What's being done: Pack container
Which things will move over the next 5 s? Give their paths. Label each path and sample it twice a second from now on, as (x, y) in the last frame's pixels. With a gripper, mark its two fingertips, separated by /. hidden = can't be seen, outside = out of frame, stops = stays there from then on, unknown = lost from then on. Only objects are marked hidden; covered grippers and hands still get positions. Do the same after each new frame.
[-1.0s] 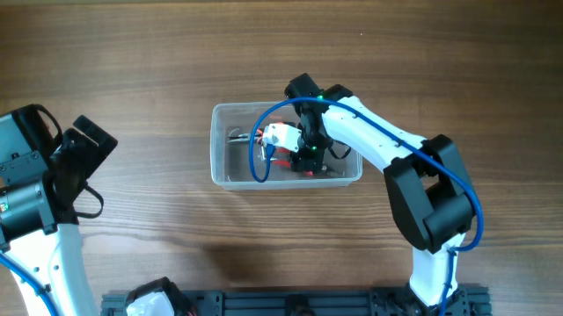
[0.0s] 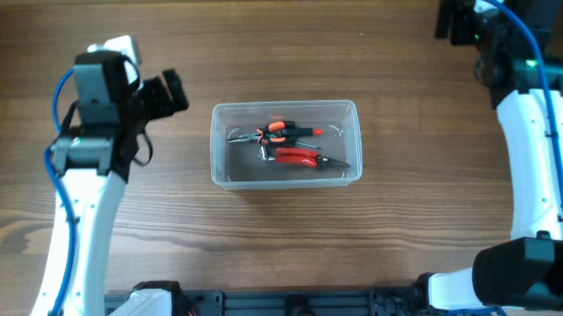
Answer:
robot's left gripper: (128, 89)/(176, 78) (102, 103)/(157, 90) (119, 180)/(171, 172) (144, 175)/(193, 184) (145, 175)/(194, 184) (145, 175)/(194, 184) (145, 175)/(194, 184) (145, 175)/(194, 184) (145, 177)/(195, 187) (153, 157)/(205, 169) (156, 165)/(202, 170)
robot's right gripper: (443, 5)/(499, 1) (448, 66)/(507, 64) (422, 155)/(474, 161) (428, 155)/(480, 164) (426, 156)/(478, 164) (442, 176)/(499, 183) (407, 160)/(456, 160) stops

